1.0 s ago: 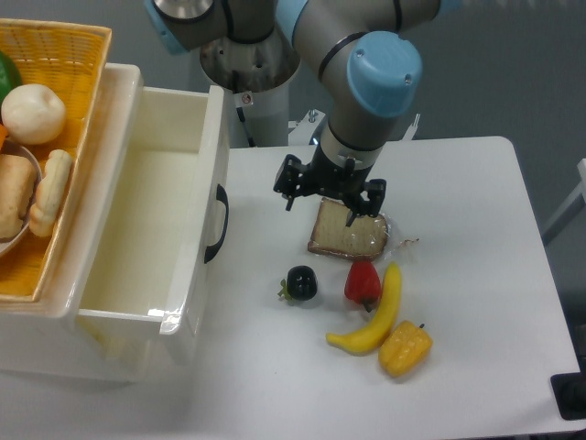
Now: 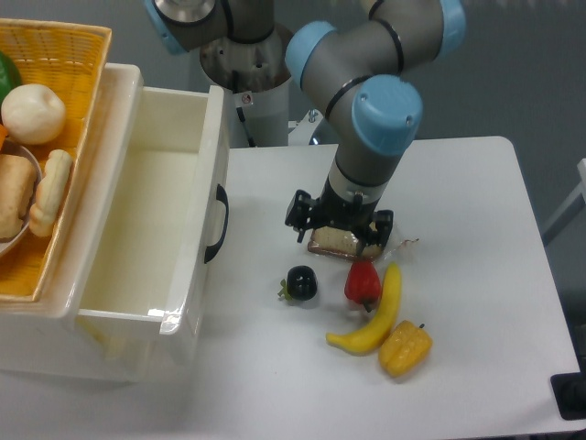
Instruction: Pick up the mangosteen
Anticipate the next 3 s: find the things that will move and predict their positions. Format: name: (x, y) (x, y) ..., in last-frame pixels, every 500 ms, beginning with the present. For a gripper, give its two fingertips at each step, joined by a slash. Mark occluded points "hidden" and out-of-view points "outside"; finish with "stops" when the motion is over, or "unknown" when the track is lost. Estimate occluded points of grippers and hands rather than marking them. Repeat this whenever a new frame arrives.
dark purple mangosteen: (299, 283) (299, 283) (299, 283) (299, 283) (299, 283) (299, 283) (309, 277)
gripper: (357, 249)/(303, 237) (338, 271)/(289, 255) (327, 281)/(289, 249) (328, 296)/(297, 258) (318, 300)/(290, 261) (311, 296)/(290, 267) (315, 281)/(306, 270)

